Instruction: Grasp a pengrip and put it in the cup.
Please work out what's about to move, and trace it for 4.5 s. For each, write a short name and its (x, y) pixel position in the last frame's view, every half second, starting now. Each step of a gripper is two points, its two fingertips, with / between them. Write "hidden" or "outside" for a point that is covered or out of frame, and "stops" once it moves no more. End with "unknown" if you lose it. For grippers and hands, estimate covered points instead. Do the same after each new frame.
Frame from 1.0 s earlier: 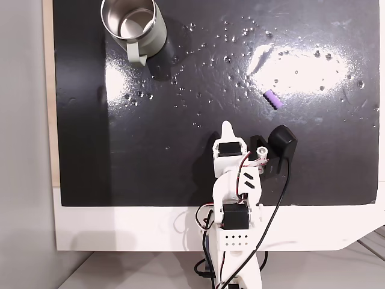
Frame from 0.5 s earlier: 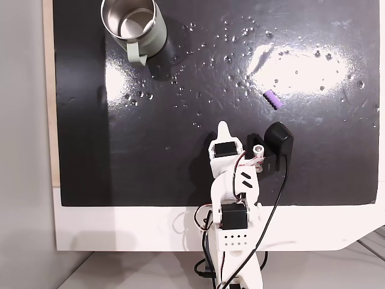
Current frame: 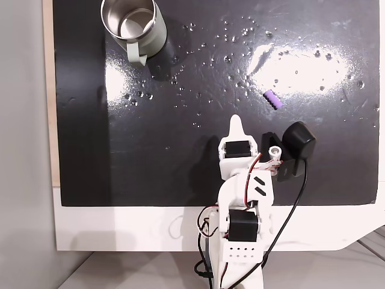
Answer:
purple pen grip: (273, 99) (273, 99) hidden (273, 99) hidden (280, 99) hidden hidden hidden (113, 4)
gripper: (239, 122)/(239, 122) (264, 101)/(264, 101) (271, 99)/(272, 96) (270, 109)/(275, 96) (274, 111)/(276, 106) (279, 105)/(279, 105) (256, 55)/(257, 54) (185, 10)/(185, 9) outside (126, 9)/(126, 8)

